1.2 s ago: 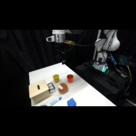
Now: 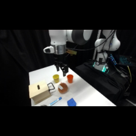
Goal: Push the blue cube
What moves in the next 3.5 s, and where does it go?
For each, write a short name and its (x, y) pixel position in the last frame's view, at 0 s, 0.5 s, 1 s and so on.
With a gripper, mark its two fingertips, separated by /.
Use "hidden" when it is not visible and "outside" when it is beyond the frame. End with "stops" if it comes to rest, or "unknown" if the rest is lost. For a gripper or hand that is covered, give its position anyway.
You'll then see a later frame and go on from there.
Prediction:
black robot gripper: (58, 71)/(64, 76) (61, 80)/(66, 84) (64, 89)/(69, 92) (67, 97)/(70, 99) (69, 100)/(71, 102) (68, 97)/(70, 99) (62, 86)/(64, 87) (57, 75)/(60, 77)

